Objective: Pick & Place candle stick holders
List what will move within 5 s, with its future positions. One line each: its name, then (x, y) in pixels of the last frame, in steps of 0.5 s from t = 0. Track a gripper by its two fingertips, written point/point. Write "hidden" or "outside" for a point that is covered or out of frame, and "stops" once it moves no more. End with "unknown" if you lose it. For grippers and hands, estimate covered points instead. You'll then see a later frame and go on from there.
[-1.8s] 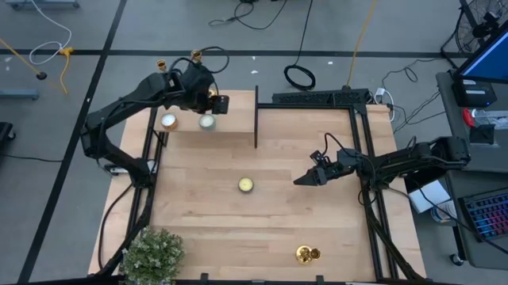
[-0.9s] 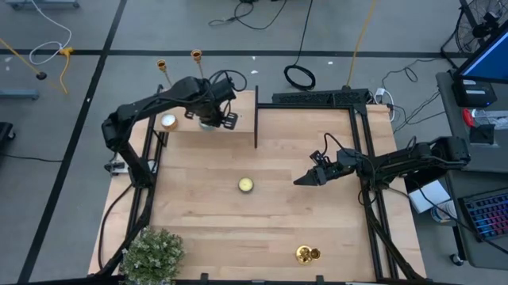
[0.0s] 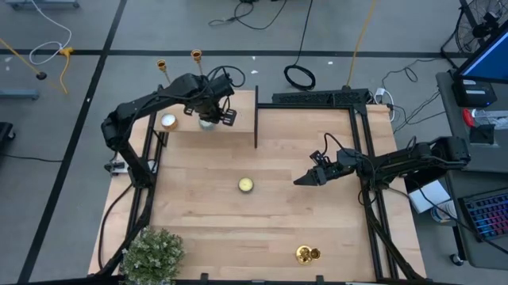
robot's left gripper: (216, 121)/(216, 121) (216, 123)/(216, 123) (221, 120)/(221, 120) (221, 108)/(221, 108) (197, 124)/(197, 124) (179, 134)/(179, 134) (180, 133)/(180, 133) (209, 115)/(209, 115) (211, 106)/(211, 106) (205, 110)/(205, 110) (209, 108)/(209, 108)
robot's right gripper: (294, 182)/(293, 182) (293, 182)/(293, 182) (293, 181)/(293, 181) (293, 181)/(293, 181) (292, 171)/(291, 171) (294, 152)/(292, 153) (294, 151)/(293, 152) (294, 154)/(292, 154) stops

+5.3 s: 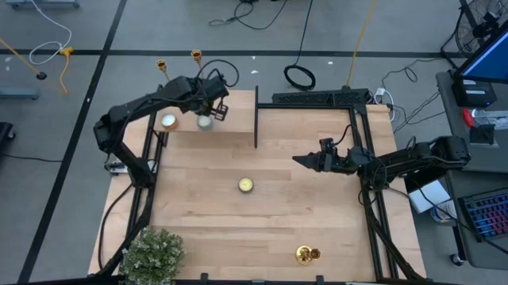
robot's left gripper: (206, 107)/(206, 107) (204, 109)/(204, 109) (204, 110)/(204, 110) (205, 107)/(205, 107) (206, 107)/(206, 107) (206, 109)/(206, 109) (205, 111)/(205, 111) (204, 112)/(204, 112) (216, 109)/(216, 109) (246, 124)/(246, 124) (227, 191)/(227, 191)

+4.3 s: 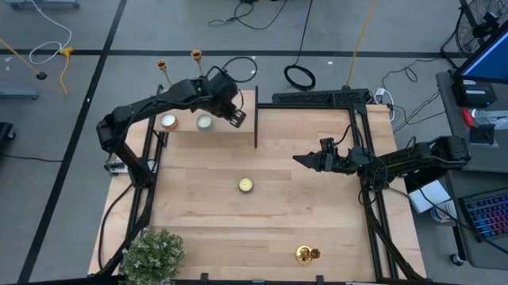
robot's left gripper: (236, 112)/(236, 112) (244, 161)/(244, 161) (209, 216)/(209, 216) (221, 205)/(221, 205) (208, 221)/(208, 222) (209, 241)/(209, 242) (214, 252)/(214, 252) (213, 253)/(213, 254) (214, 252)/(214, 253) (222, 247)/(222, 248) (230, 236)/(230, 237)
robot's right gripper: (295, 157)/(292, 157) (296, 156)/(293, 156) (299, 153)/(295, 154) (322, 144)/(310, 140) (293, 208)/(289, 200) (301, 221)/(303, 222) (320, 218)/(327, 216) (330, 232)/(337, 229) (337, 249)/(338, 247) (340, 255)/(336, 246) (337, 262)/(334, 251)

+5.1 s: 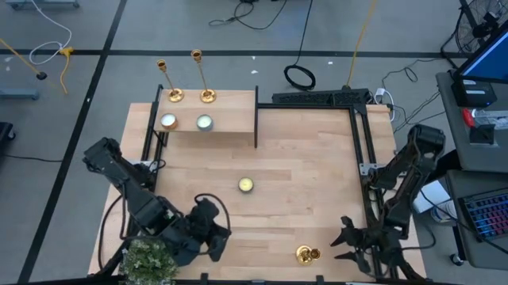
gold candlestick holder: (307, 255) (307, 255) (307, 255) (307, 255) (307, 255) (307, 255) (308, 256) (306, 256) (295, 251) (285, 246) (270, 237)
robot's left gripper: (232, 233)/(232, 233) (244, 220)/(245, 220) (248, 219)/(248, 220) (248, 220)/(248, 220) (248, 220)/(248, 220) (248, 220)/(249, 220) (248, 220)/(249, 220) (248, 219)/(249, 220) (247, 221)/(248, 222) (246, 223)/(246, 224) (241, 229)/(242, 229)
robot's right gripper: (335, 259)/(332, 248) (322, 255)/(318, 244) (319, 256)/(314, 245) (313, 259)/(308, 248) (310, 261)/(305, 251) (308, 260)/(303, 249) (308, 259)/(307, 255) (306, 256)/(305, 255) (299, 255)/(298, 254) (286, 248)/(286, 247) (270, 237)/(269, 236)

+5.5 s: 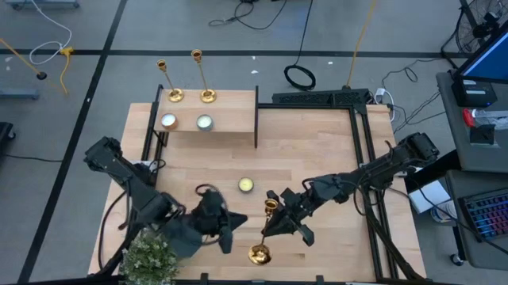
gold candlestick holder: (264, 235) (266, 238) (267, 239) (268, 240) (267, 239) (268, 239) (261, 226) (249, 204) (238, 146) (233, 97) (245, 89)
robot's left gripper: (248, 217)/(248, 218) (262, 219)/(265, 225) (266, 225)/(267, 236) (271, 219)/(273, 230) (274, 223)/(276, 232) (275, 229)/(276, 230) (273, 237)/(273, 237) (255, 207)/(255, 208) (239, 132)/(240, 132) (235, 80)/(235, 81) (248, 78)/(249, 79)
robot's right gripper: (263, 234)/(263, 233) (264, 237)/(264, 236) (266, 239)/(266, 239) (267, 239)/(266, 238) (267, 239)/(266, 238) (267, 239)/(266, 238) (271, 237)/(262, 230) (278, 237)/(262, 227) (284, 244)/(268, 236) (263, 204)/(251, 196) (256, 176)/(247, 169)

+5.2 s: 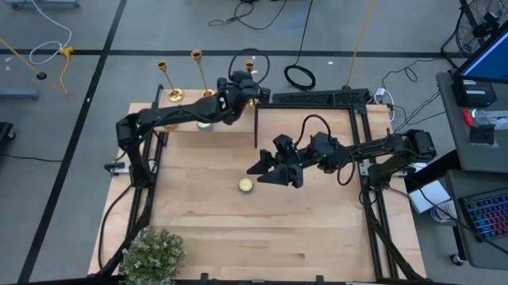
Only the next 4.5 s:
robot's left gripper: (251, 76)/(251, 76) (244, 70)/(245, 70) (241, 74)/(241, 74) stops
robot's right gripper: (258, 179)/(248, 172) (264, 191)/(252, 185) (266, 195)/(253, 190) stops

